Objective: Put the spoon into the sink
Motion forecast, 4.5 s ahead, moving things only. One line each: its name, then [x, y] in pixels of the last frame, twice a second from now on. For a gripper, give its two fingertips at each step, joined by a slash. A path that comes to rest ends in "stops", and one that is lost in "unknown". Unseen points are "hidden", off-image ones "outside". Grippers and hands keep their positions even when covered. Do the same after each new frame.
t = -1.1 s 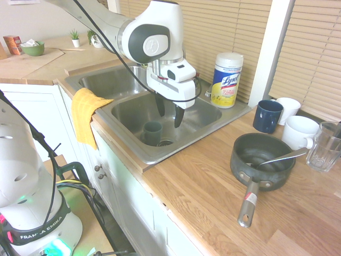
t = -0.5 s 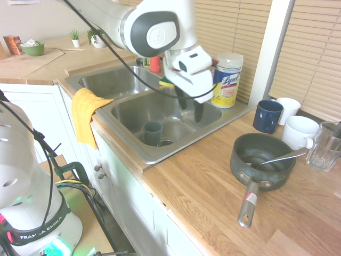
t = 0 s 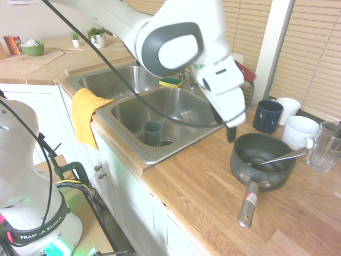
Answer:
metal spoon: [274, 160] [274, 160] [274, 160] [274, 160] [273, 159] [271, 154] [268, 150] [258, 118] [205, 96] [183, 120]
robot gripper: [220, 124]/[231, 142] [254, 151]/[265, 169] [261, 154]/[269, 169] [265, 155]/[271, 167] [268, 155]/[273, 164] [268, 152]/[272, 159] [268, 149]/[271, 153] [262, 119]/[264, 122] [211, 91]/[214, 93] [187, 119]/[189, 121]

